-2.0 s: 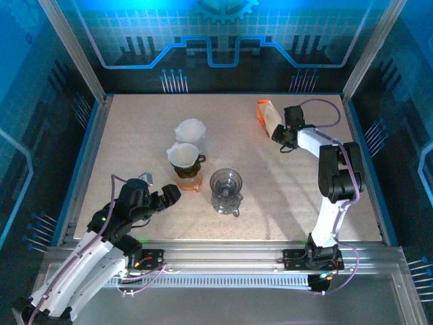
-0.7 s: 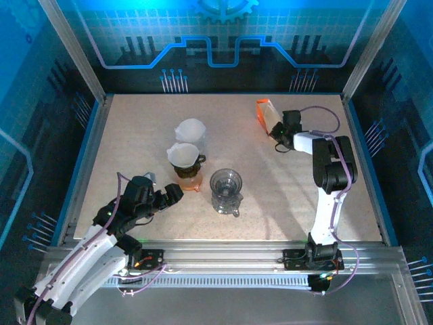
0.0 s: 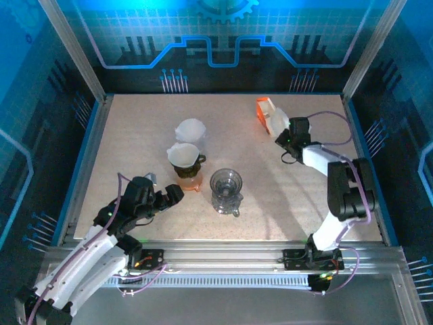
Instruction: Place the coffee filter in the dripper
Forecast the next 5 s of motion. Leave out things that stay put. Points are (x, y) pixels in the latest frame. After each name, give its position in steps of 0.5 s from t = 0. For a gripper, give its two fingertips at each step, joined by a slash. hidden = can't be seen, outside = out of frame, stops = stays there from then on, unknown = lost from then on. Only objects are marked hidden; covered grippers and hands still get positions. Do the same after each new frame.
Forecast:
white paper coffee filter: (278, 123) (279, 137) (238, 138) (235, 152) (231, 167) (228, 178) (228, 178) (226, 178) stops
robot's left gripper: (163, 203)/(181, 193) (163, 201)/(180, 191) (163, 199)/(180, 190) (162, 199)/(179, 190) (162, 199)/(179, 190) (162, 195)/(179, 186) (171, 186)/(186, 179) (183, 178)/(193, 174) (194, 177)/(203, 174) (201, 180)/(209, 177) (203, 180)/(210, 177)
robot's right gripper: (285, 139)/(285, 139) (287, 153)/(287, 153) (251, 156)/(251, 156) (235, 183)/(235, 183) (240, 192)/(241, 192) (243, 186)/(256, 183) (230, 178)/(238, 172) (219, 184)/(219, 184) (218, 188)/(218, 188) (218, 190)/(221, 187) (222, 186)/(231, 177)

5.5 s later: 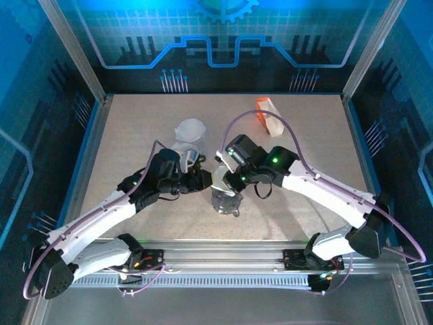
robot's right gripper: (227, 181)/(229, 180) (222, 190)/(222, 190) (218, 195)/(219, 194) (228, 179)/(239, 170) (227, 182)/(239, 173) (227, 187)/(239, 178) (227, 188)/(239, 179) (228, 188)/(240, 178) (227, 186)/(240, 176) (236, 179)/(250, 171) (236, 183)/(250, 174)

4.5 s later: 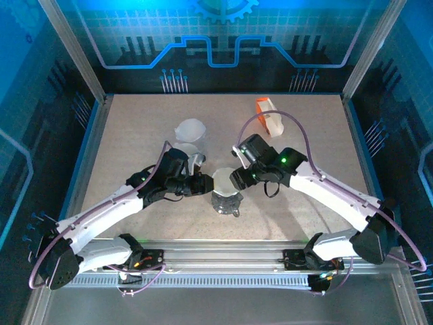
robot's left gripper: (211, 187)/(215, 186) (211, 187)/(216, 186) (211, 187)/(216, 186) (210, 187)/(217, 186) (206, 184)/(217, 182) (161, 152)/(180, 146) (128, 151)/(150, 139) (128, 154)/(151, 148) (133, 158)/(155, 154) (134, 156)/(157, 152) (135, 155)/(158, 152)
robot's right gripper: (236, 179)/(250, 171) (236, 183)/(250, 174) (234, 191)/(247, 180) (242, 176)/(258, 166) (244, 174)/(260, 165) (246, 173)/(271, 162) (256, 163)/(283, 156) (262, 160)/(289, 156) (269, 157)/(295, 156) (286, 149)/(312, 150) (285, 155)/(308, 154)

